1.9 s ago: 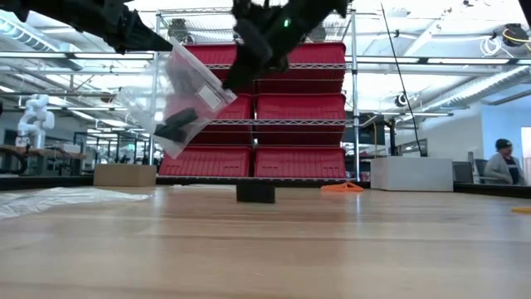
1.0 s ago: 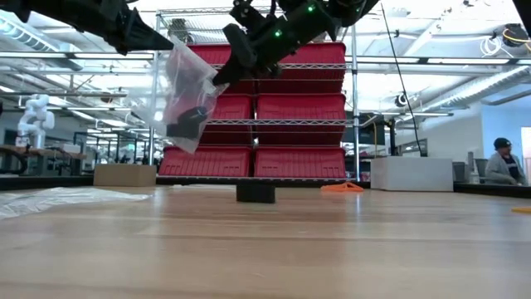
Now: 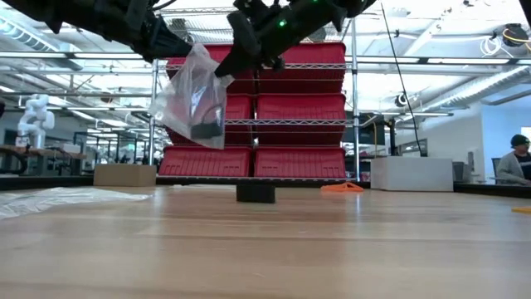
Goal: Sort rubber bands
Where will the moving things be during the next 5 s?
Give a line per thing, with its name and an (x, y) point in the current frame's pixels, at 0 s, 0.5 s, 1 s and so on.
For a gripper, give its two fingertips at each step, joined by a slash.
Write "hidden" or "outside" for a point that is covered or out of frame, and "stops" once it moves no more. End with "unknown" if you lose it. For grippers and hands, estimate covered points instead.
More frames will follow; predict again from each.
clear zip bag with black items: (193, 100) (208, 99) (207, 103) (206, 103) (205, 103) (205, 103) (205, 103) (202, 103) (190, 105) (194, 103) (193, 102)
small black block: (256, 194) (256, 194) (256, 194) (253, 176) (247, 131) (240, 86) (236, 61) (231, 66) (218, 75) (217, 70) (211, 75)
robot's right gripper: (216, 73)/(218, 74) (259, 58)/(265, 63) (263, 101)/(272, 113) (266, 202)/(278, 196) (266, 114)/(266, 114) (252, 53)/(252, 53) (248, 67)/(248, 67) (243, 71)/(243, 71) (227, 80)/(227, 80) (224, 81)/(224, 81) (211, 76)/(211, 76)

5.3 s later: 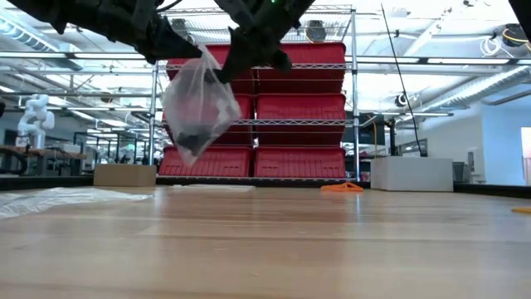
clear zip bag with black items: (200, 105) (208, 103) (215, 106) (212, 111) (213, 115) (214, 120) (225, 145) (230, 178) (225, 187) (222, 187) (248, 180)
small black block: (216, 76) (219, 70) (224, 82) (228, 117) (229, 123) (231, 128) (238, 158) (241, 186) (237, 188) (235, 188) (235, 180)
robot's left gripper: (200, 55)/(200, 54) (215, 51)/(215, 51) (217, 53)/(217, 53) (215, 57)/(215, 57) (215, 58)/(215, 58) (211, 64)/(211, 64) (225, 98)/(225, 98) (251, 131)/(252, 129) (262, 99)/(263, 91) (247, 91)/(247, 84) (215, 103)/(214, 95)
robot's right gripper: (221, 78)/(221, 78) (225, 73)/(226, 73) (228, 67)/(236, 72) (260, 29)/(267, 37) (306, 94)/(310, 97) (301, 136)/(304, 139) (291, 120)/(291, 120) (305, 133)/(305, 134) (296, 149)/(309, 166) (262, 185)/(278, 195) (268, 170)/(270, 170)

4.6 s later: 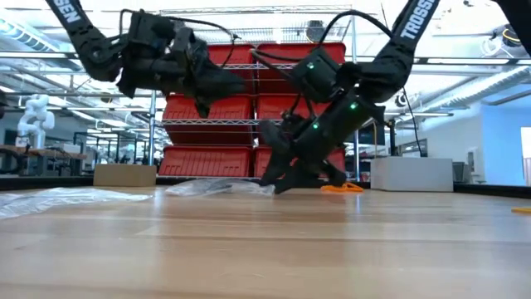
clear zip bag with black items: (220, 187) (256, 179) (251, 189) (251, 189) (256, 189) (266, 149) (270, 130) (270, 131) (270, 131) (270, 132) (267, 135)
small black block: (233, 188) (236, 178) (231, 190) (231, 190) (237, 190) (245, 142) (245, 127) (245, 130) (245, 131) (245, 133) (244, 138)
robot's left gripper: (243, 89)/(242, 81) (214, 105)/(212, 97) (218, 109)/(215, 94) (218, 112)/(214, 96) (222, 108)/(221, 93) (225, 102)/(221, 90) (238, 83)/(231, 70) (240, 89)/(239, 85) (240, 86)/(240, 86) stops
robot's right gripper: (261, 188)/(275, 194) (267, 155)/(268, 155) (284, 114)/(285, 115) (266, 174)/(278, 177) (270, 190)/(272, 190) (269, 110)/(269, 110) (270, 86)/(270, 86) (269, 84)/(269, 84) (260, 63)/(264, 67) (238, 72)/(243, 79) (246, 79)/(246, 80)

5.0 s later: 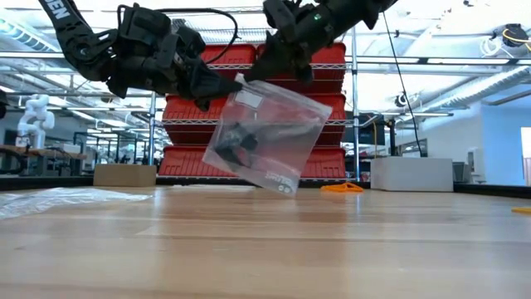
clear zip bag with black items: (267, 135) (261, 138) (265, 137) (265, 140) (267, 148) (267, 151) (262, 158) (262, 158) (262, 158) (258, 171) (251, 189)
small black block: (244, 138) (239, 140) (244, 141) (245, 145) (248, 155) (248, 160) (241, 166) (241, 166) (241, 166) (237, 175) (233, 187)
robot's left gripper: (242, 88)/(242, 88) (242, 89)/(242, 89) (242, 89)/(242, 89) (242, 92)/(242, 92) (238, 109)/(238, 109) (235, 114)/(235, 114) (233, 124)/(232, 121) (241, 93)/(244, 88) (230, 79)/(232, 73) (228, 81)/(229, 75) (227, 83)/(228, 77)
robot's right gripper: (246, 79)/(246, 80) (264, 94)/(264, 95) (298, 105)/(298, 105) (317, 117)/(317, 117) (326, 121)/(326, 121) (325, 114)/(325, 115) (316, 86)/(318, 88) (306, 105)/(306, 106) (287, 111)/(291, 117) (271, 132)/(274, 142) (270, 119)/(270, 120)

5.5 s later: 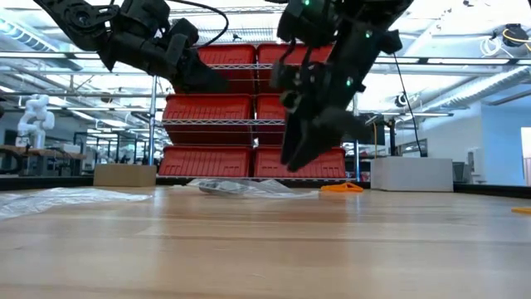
clear zip bag with black items: (251, 189) (257, 189) (271, 171) (277, 140) (282, 156) (287, 185) (289, 193) stops
small black block: (233, 187) (240, 187) (252, 179) (255, 160) (263, 166) (266, 188) (267, 194) stops
empty clear zip bag: (213, 187) (213, 187) (213, 187) (213, 187) (213, 187) (213, 187) (217, 187) (223, 187) (232, 187) (235, 187) (247, 180)
robot's left gripper: (226, 88)/(226, 83) (225, 88)/(226, 84) (225, 88)/(226, 84) (225, 88)/(226, 84) (225, 88)/(226, 84) (218, 96)/(222, 95) (215, 102)/(216, 101) (214, 104)/(215, 103) (212, 108)/(213, 107) stops
robot's right gripper: (290, 170)/(284, 163) (282, 204)/(275, 197) (260, 163)/(260, 163) (271, 55)/(271, 55) (261, 132)/(261, 132) (240, 148)/(241, 147) (238, 185)/(244, 177) (239, 193)/(240, 192) (293, 181)/(294, 181) (243, 194)/(246, 188) (251, 175)/(251, 175)

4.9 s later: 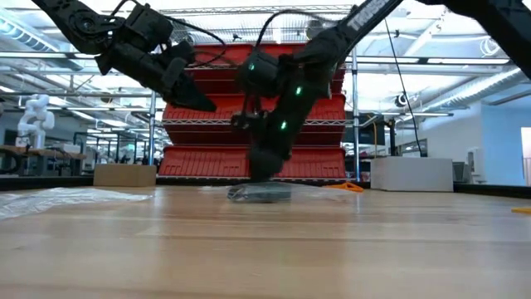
empty clear zip bag: (242, 187) (278, 136) (277, 86) (278, 89) (280, 90) (279, 95) (276, 101) (271, 105) (286, 134) (300, 163) (309, 180)
robot's left gripper: (213, 110)/(214, 108) (229, 79)/(227, 77) (240, 51)/(237, 44) (242, 45)/(241, 42) (242, 44)/(242, 44) (242, 47)/(242, 47) (242, 51)/(242, 50) (242, 53)/(242, 53) (242, 54)/(242, 54) (242, 55)/(242, 55) (240, 69)/(239, 66)
robot's right gripper: (249, 187)/(249, 187) (286, 93)/(286, 93) (294, 37)/(294, 37) (296, 39)/(296, 39) (273, 15)/(275, 20) (244, 41)/(249, 46) (252, 51)/(252, 52) (288, 70)/(289, 70) (325, 87)/(326, 87) (339, 87)/(340, 88) (322, 95)/(322, 97)

